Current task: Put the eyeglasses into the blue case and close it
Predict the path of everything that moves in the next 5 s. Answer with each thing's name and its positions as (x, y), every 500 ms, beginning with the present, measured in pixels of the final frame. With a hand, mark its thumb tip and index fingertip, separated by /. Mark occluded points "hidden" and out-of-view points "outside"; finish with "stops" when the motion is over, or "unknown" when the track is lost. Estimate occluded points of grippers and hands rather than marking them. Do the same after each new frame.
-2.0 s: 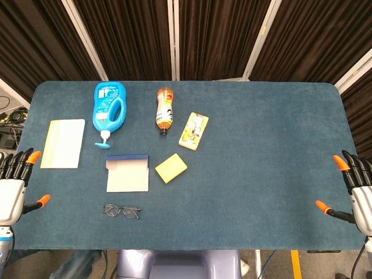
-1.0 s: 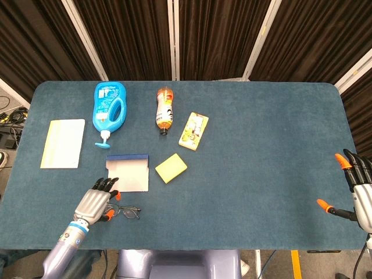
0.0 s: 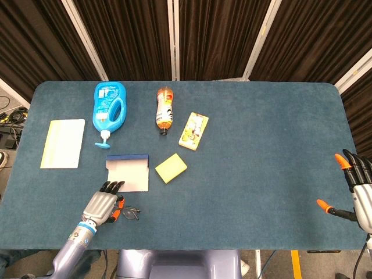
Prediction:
thin-framed eyeglasses: (121, 211) (120, 207) (124, 187) (125, 174) (128, 171) (130, 169) (130, 169) (130, 169) (129, 166) (128, 161) (127, 159)
left robot hand: (119, 210)/(120, 208) (118, 204)/(120, 203) (121, 184)/(122, 183) (124, 172)/(125, 170) (126, 172)/(127, 157) (125, 179)/(127, 147) (121, 185)/(127, 164) (121, 186)/(128, 170) (122, 182)/(130, 167) (120, 176)/(127, 161) (119, 178)/(125, 160)

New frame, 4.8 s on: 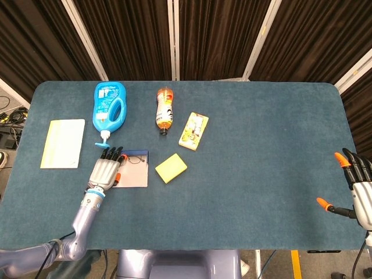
thin-framed eyeglasses: (127, 159) (127, 159) (127, 159) (127, 159) (127, 158) (127, 158) (128, 152) (128, 151) (128, 163) (127, 176) (123, 183)
blue glasses case: (127, 168) (127, 168) (127, 168) (127, 168) (127, 168) (127, 167) (127, 159) (128, 155) (128, 166) (126, 176) (122, 182)
left robot hand: (120, 173)/(126, 158) (118, 184)/(124, 162) (123, 190)/(128, 166) (124, 189)/(130, 166) (125, 188)/(129, 166) (124, 187)/(130, 167) (122, 176)/(128, 165) (123, 168)/(127, 163) (121, 171)/(124, 168) (118, 175)/(121, 173) (116, 179)/(119, 176)

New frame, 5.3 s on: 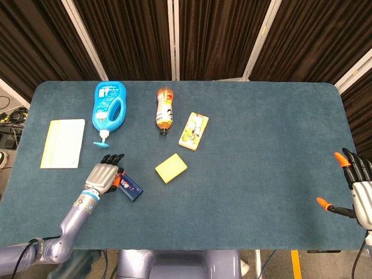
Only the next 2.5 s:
left robot hand: (119, 177)/(123, 174) (119, 180)/(127, 146) (113, 194)/(127, 160) (120, 192)/(127, 177) (119, 191)/(129, 167) (94, 179)/(98, 137)

